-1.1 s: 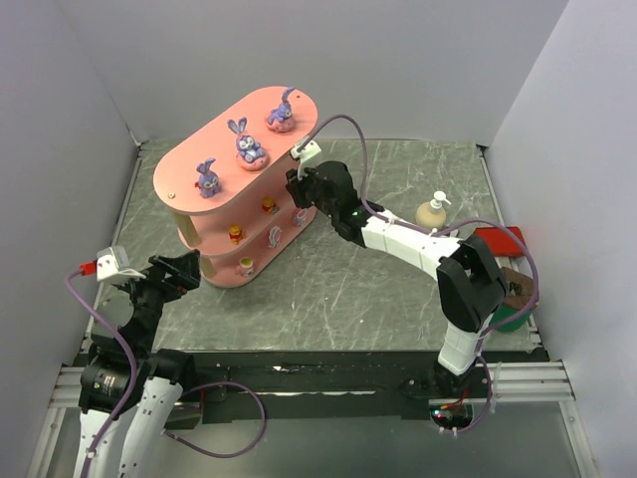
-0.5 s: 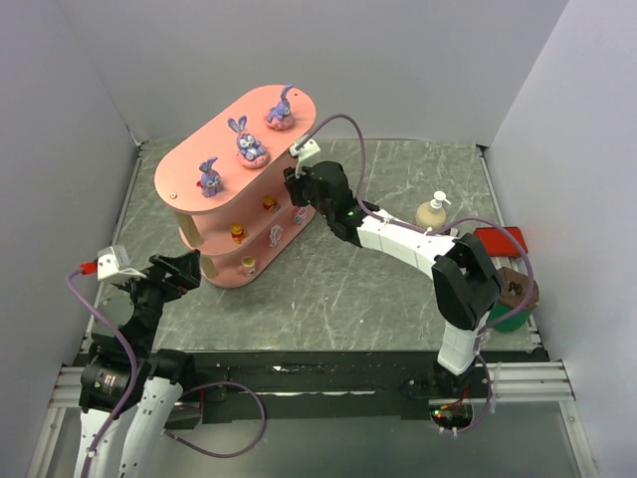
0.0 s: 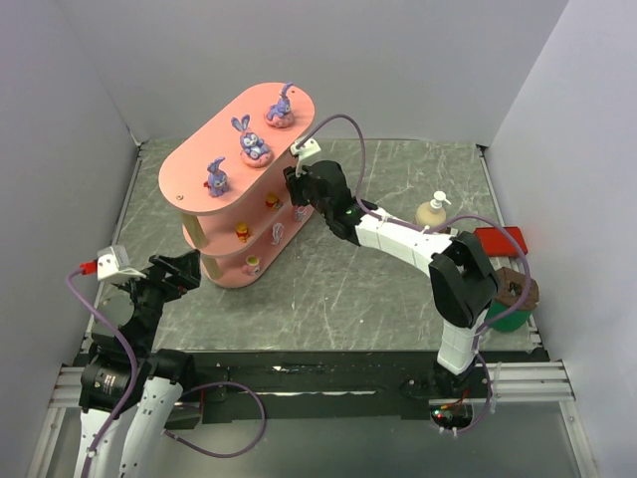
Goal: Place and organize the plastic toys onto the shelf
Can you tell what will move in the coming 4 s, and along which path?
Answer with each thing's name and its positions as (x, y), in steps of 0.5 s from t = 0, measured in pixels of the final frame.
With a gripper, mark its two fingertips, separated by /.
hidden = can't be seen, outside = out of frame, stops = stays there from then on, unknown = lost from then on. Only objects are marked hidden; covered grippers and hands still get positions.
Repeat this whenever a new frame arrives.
robot's right gripper: (286, 185)/(297, 179) (282, 186)/(300, 177) (283, 190)/(303, 180) (288, 189)/(300, 182) (290, 187)/(297, 182) (295, 184)/(301, 179) (291, 186)/(302, 178) (296, 196)/(315, 183) (337, 213)/(359, 204)

